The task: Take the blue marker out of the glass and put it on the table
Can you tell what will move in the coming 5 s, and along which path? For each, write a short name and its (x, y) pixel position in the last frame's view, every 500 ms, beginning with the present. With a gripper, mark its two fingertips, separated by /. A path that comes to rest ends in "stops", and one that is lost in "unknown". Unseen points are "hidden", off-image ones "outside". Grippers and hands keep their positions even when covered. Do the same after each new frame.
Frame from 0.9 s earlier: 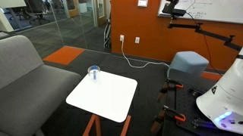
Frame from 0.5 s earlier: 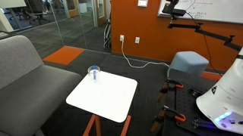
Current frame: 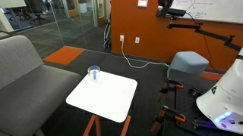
blue marker: (95, 73) (95, 73) (95, 73) (95, 73) (95, 73) (95, 73) (95, 73) (95, 73) (95, 73) (95, 73) (95, 66)
gripper: (162, 16)/(158, 16) (132, 37)/(122, 42) (115, 51)/(102, 55) (101, 57)/(91, 59) (98, 61)/(88, 62) (97, 65)/(88, 66) (98, 67)/(91, 68) (98, 69)/(92, 70) (97, 70)/(91, 71) (96, 71)/(92, 71) (94, 70)/(91, 70)

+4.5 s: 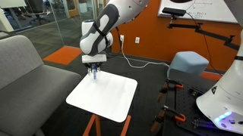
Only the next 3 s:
blue marker: (95, 73) (95, 66) (95, 59) (95, 54) (101, 67) (107, 80) (110, 88)
gripper: (96, 71)/(92, 71) (94, 70)/(92, 70) (93, 64)/(90, 64) (97, 51)/(94, 52) (113, 64)/(111, 64) (112, 79)/(110, 79) (112, 85)/(110, 85)

